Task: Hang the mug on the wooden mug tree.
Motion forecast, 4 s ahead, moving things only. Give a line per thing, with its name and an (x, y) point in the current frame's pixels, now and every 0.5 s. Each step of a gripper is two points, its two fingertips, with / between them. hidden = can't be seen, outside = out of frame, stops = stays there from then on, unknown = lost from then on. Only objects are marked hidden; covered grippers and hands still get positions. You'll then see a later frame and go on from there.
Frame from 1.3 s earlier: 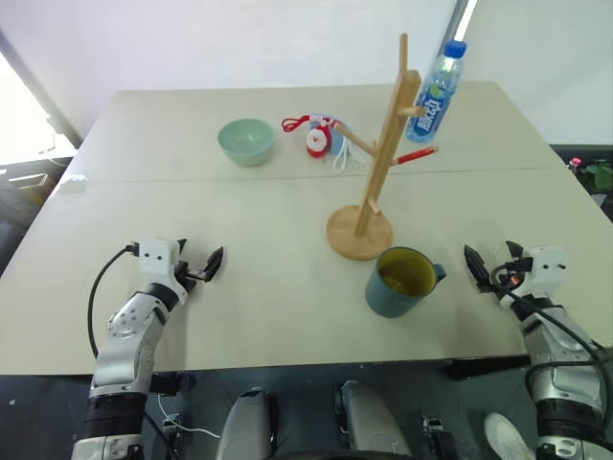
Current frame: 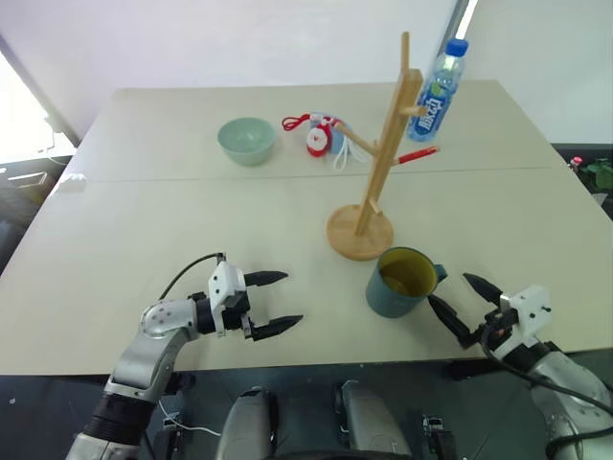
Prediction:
teal mug with yellow interior: (403, 283) (403, 283) (412, 283) (426, 288) (442, 221) (441, 187) (433, 180) (423, 185) (418, 190)
left gripper: (288, 275)/(304, 316) (293, 281)/(308, 325) (300, 275)/(314, 320) (302, 271)/(318, 317) (308, 262)/(324, 308) (309, 244)/(326, 290) (312, 230)/(330, 277) (315, 220)/(333, 269) (316, 217)/(334, 267)
right gripper: (428, 295)/(464, 274) (427, 287)/(457, 261) (437, 273)/(444, 262) (443, 267)/(451, 256) (447, 187)/(451, 179) (440, 151)/(440, 145) (428, 145)/(429, 139) (418, 150)/(417, 145) (429, 154)/(429, 121)

